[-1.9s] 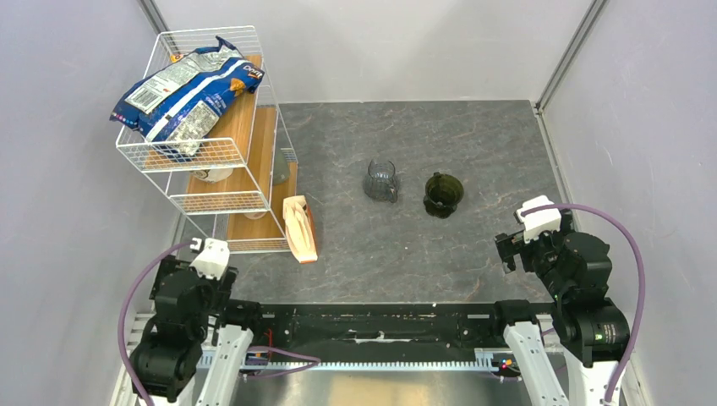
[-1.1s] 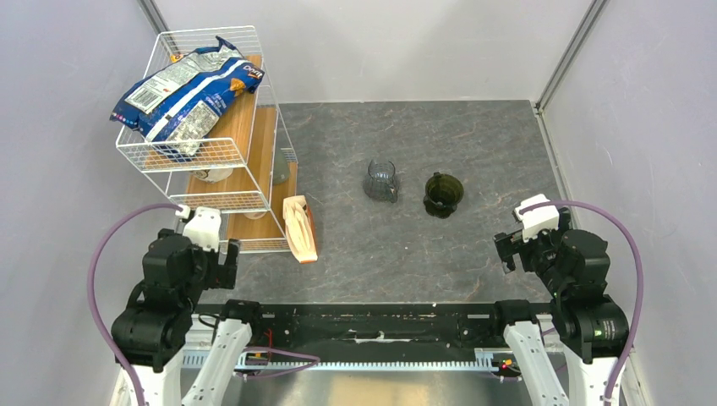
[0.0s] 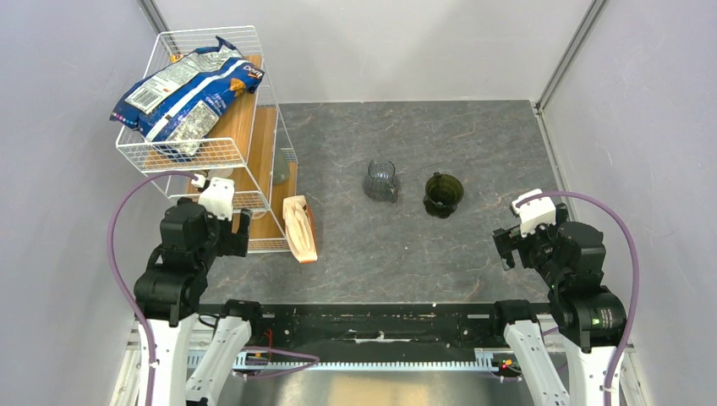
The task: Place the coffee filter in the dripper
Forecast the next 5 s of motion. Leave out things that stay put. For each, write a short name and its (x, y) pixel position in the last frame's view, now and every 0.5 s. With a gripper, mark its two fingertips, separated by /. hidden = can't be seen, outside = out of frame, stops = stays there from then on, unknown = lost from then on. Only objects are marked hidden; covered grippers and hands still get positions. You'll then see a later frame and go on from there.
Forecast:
white wire shelf rack: (218, 151) (218, 151) (221, 140) (223, 115) (222, 105) stops
blue chip bag: (186, 96) (186, 96) (189, 83) (195, 54) (193, 44) stops
robot's left gripper: (205, 222)/(242, 228) (212, 205)/(247, 210) (213, 189)/(248, 193) (216, 161)/(250, 165) (210, 149)/(244, 152) (207, 149)/(242, 152) (207, 180)/(244, 190) (258, 209)/(282, 227) (310, 208)/(325, 234) (366, 143)/(386, 152) (379, 140)/(395, 146)
robot's right gripper: (502, 238)/(539, 222) (501, 238)/(538, 222) (501, 239)/(538, 223) (500, 237)/(536, 221) (498, 236)/(534, 220) (495, 233)/(530, 217) (483, 222)/(516, 205) (469, 208)/(498, 196) stops

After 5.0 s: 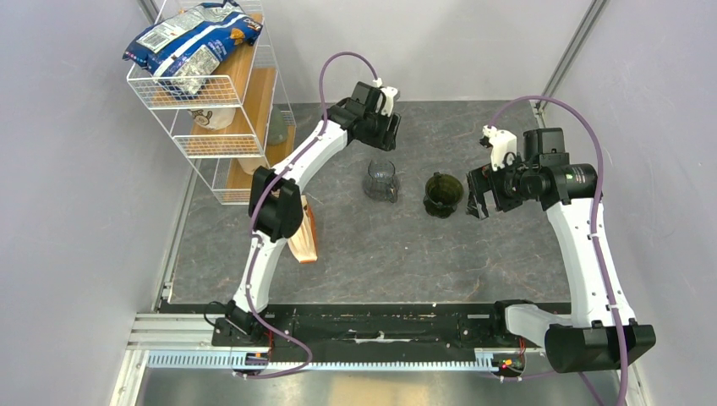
clear glass carafe: (381, 182) (381, 182) (377, 197) (369, 216) (367, 221) (367, 221) hidden (370, 220) stops
robot's left gripper: (378, 141)/(395, 147) (375, 153)/(390, 159) (375, 170)/(389, 174) (363, 195)/(378, 198) (349, 180)/(359, 200) (356, 246)/(356, 261) (384, 241)/(384, 254) (415, 219)/(417, 236) (384, 184)/(393, 205) (355, 192)/(367, 210) (337, 190)/(351, 207)
robot's right gripper: (467, 210)/(495, 198) (467, 210)/(495, 198) (467, 210)/(494, 198) (467, 211)/(494, 199) (468, 215)/(496, 202) (467, 216)/(495, 203) (468, 216)/(496, 203) (471, 213)/(500, 200) (465, 195)/(495, 193) (444, 162)/(471, 165) (417, 167)/(442, 167)

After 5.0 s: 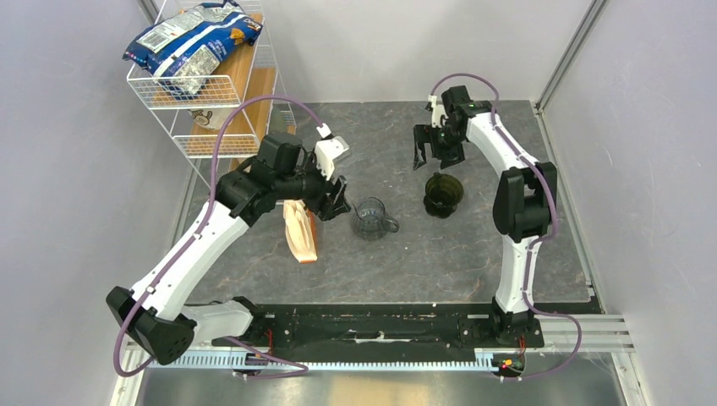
robot's left gripper: (336, 190)/(350, 208) (334, 193)/(348, 211) (334, 195)/(348, 212) (334, 195)/(348, 212) (334, 195)/(348, 213) (334, 196)/(348, 213) (334, 195)/(348, 213) (334, 198)/(348, 216) (337, 200)/(349, 219) (336, 202)/(348, 221) (330, 211)/(343, 229)
robot's right gripper: (416, 168)/(441, 167) (407, 173)/(431, 170) (403, 173)/(426, 169) (402, 180)/(425, 175) (415, 179)/(438, 176) (434, 185)/(458, 186) (435, 192)/(459, 197) (464, 194)/(485, 183) (474, 216)/(481, 194) (469, 220)/(471, 200) (464, 212)/(465, 204)

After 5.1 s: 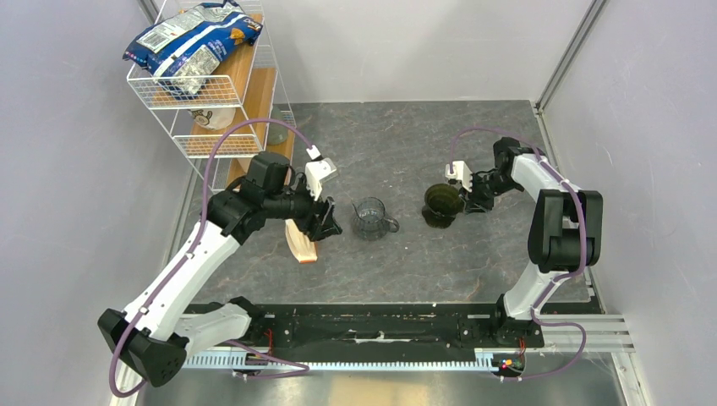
dark green coffee dripper: (443, 205) (444, 203) (401, 191) (372, 195) (368, 195) (368, 197) (371, 200) stops
robot's left gripper: (329, 212)/(341, 230) (320, 212)/(334, 228) (300, 196)/(319, 214) (288, 202)/(309, 219) (288, 205)/(309, 221) stops
robot's right gripper: (464, 212)/(464, 208) (464, 210)/(464, 209) (426, 197)/(426, 195) (396, 201)/(396, 200) (394, 204)/(394, 202) (393, 204)/(394, 202) (396, 208)/(396, 206) (396, 209)/(396, 207) (395, 219)/(398, 208) (399, 220)/(410, 192) (408, 241)/(416, 224)

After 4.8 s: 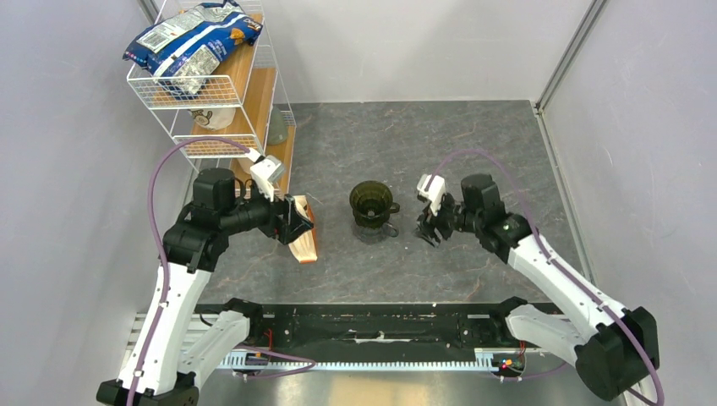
robot's left gripper: (292, 208)/(312, 223) (293, 207)/(313, 221) (294, 207)/(314, 221) (295, 207)/(314, 220) (295, 207)/(315, 220) (294, 207)/(314, 221) (285, 213)/(306, 225) (286, 228)/(293, 230) (291, 223)/(296, 223) stops
robot's right gripper: (412, 232)/(422, 212) (398, 232)/(404, 217) (390, 235)/(395, 223) (393, 230)/(394, 226) (396, 229)/(398, 226) (397, 229)/(402, 221) (402, 230)/(416, 210) (417, 235)/(433, 215) stops

